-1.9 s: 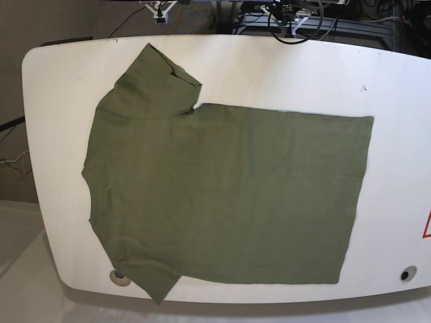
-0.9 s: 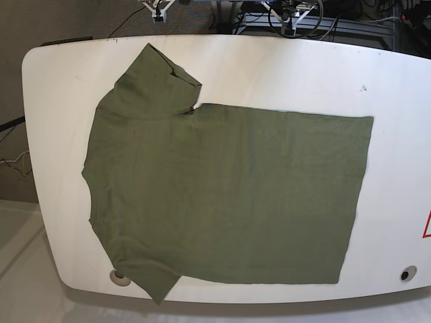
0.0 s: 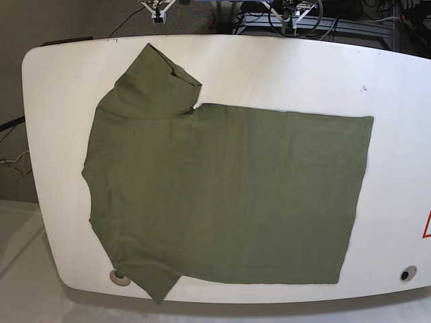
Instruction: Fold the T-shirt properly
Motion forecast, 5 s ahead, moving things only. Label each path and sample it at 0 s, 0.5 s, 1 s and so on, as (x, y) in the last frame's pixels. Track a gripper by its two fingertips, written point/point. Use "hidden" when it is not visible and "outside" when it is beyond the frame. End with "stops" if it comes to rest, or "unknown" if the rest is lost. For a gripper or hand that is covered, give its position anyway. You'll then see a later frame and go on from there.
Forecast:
robot's left gripper: (280, 13)/(280, 13) (281, 12)/(281, 12) (284, 5)/(284, 5) outside outside (292, 1)/(292, 1) (299, 6)/(299, 6) (299, 3)/(299, 3) (311, 0)/(311, 0) (322, 9)/(322, 9) (336, 24)/(335, 24)

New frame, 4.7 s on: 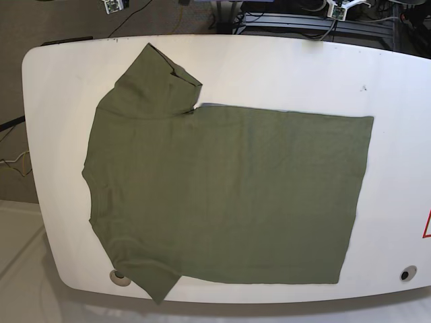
robot's left gripper: (327, 18)/(326, 18) (333, 42)/(332, 42) (360, 76)/(356, 75) (369, 85)/(364, 84) (372, 102)/(354, 98) (364, 96)/(349, 93) (381, 105)/(365, 103) (393, 110)/(380, 112) (396, 110)/(381, 112) (397, 112)/(381, 115) (396, 117)/(380, 120)
robot's right gripper: (128, 4)/(128, 4) (125, 13)/(124, 13) (115, 38)/(115, 38) (103, 70)/(100, 70) (104, 96)/(93, 93) (114, 88)/(103, 85) (123, 80)/(111, 75) (120, 86)/(110, 82) (132, 86)/(124, 83) (137, 85)/(130, 83) (136, 85)/(129, 83)

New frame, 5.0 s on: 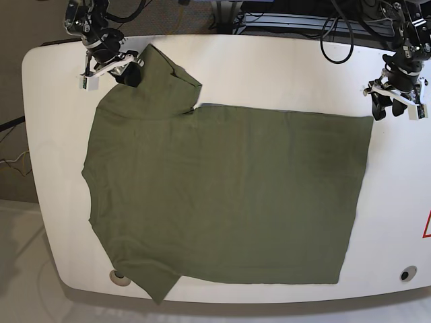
robot's left gripper: (396, 117)/(380, 120) (395, 112)/(377, 114) (401, 119)/(384, 122) (399, 118)/(382, 122) (398, 120)/(381, 124) (394, 115)/(378, 118) (400, 118)/(383, 122) (398, 118)/(382, 122) (386, 109)/(371, 113) (374, 118)/(360, 121) (377, 121)/(363, 125)

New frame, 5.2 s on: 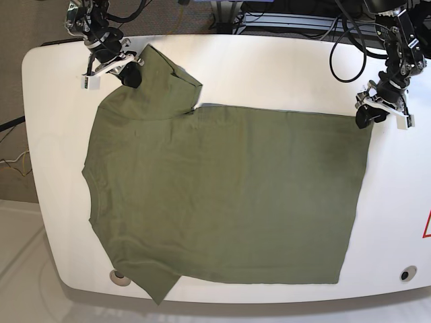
olive green T-shirt: (216, 186) (216, 186) (216, 186) (216, 183) (215, 180) (211, 168) (211, 163) (212, 163) (212, 164) (212, 175) (212, 183)
robot's left gripper: (377, 121)/(364, 125) (378, 122)/(364, 127) (364, 123)/(364, 123) (365, 120)/(365, 120) (366, 117)/(366, 117) (367, 107)/(367, 107) (367, 98)/(367, 98) (377, 108)/(377, 108) (382, 109)/(382, 109) (374, 145)/(373, 145) (380, 162)/(379, 162)
robot's right gripper: (136, 85)/(135, 85) (136, 85)/(135, 85) (137, 85)/(136, 85) (136, 85)/(135, 85) (129, 80)/(129, 80) (126, 63)/(126, 63) (126, 56)/(125, 56) (115, 65)/(115, 65) (117, 65)/(116, 65) (117, 103)/(117, 103) (111, 136)/(110, 136)

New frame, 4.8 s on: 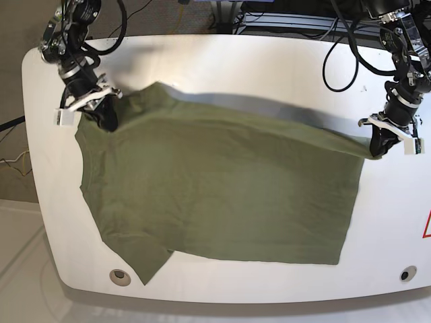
olive green T-shirt: (212, 181) (213, 187) (213, 191) (213, 193) stops
robot's left gripper: (378, 156)/(377, 156) (383, 167)/(382, 167) (384, 174)/(384, 174) (390, 174)/(389, 175) (388, 180)/(387, 180) (385, 188)/(380, 189) (384, 185)/(374, 187) (386, 180)/(372, 183) (388, 185)/(372, 186) (383, 170)/(369, 173) (382, 160)/(367, 164)
robot's right gripper: (114, 129)/(113, 128) (106, 143)/(106, 143) (109, 156)/(108, 156) (104, 170)/(104, 170) (104, 173)/(104, 172) (108, 170)/(107, 169) (113, 177)/(107, 175) (108, 172)/(97, 168) (109, 161)/(96, 158) (106, 155)/(93, 151) (94, 156)/(82, 151)

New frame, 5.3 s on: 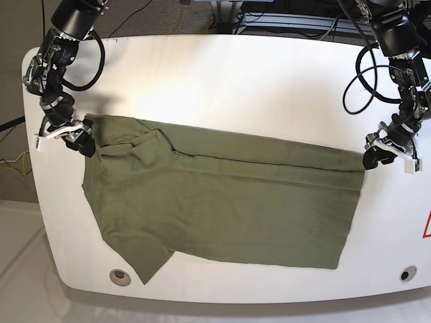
robot's left gripper: (385, 165)/(370, 169) (388, 165)/(373, 169) (386, 160)/(372, 165) (384, 159)/(369, 163) (384, 161)/(370, 165) (385, 161)/(372, 165) (379, 155)/(366, 159) (378, 153)/(366, 159) (374, 154)/(365, 159) (367, 156)/(367, 156) (367, 149)/(367, 149)
robot's right gripper: (91, 156)/(79, 150) (86, 149)/(75, 144) (85, 147)/(74, 141) (89, 144)/(79, 137) (95, 146)/(84, 140) (99, 142)/(96, 140) (99, 141)/(98, 140) (100, 142)/(99, 141) (100, 142)/(99, 141) (100, 141)/(99, 141) (100, 137)/(99, 137)

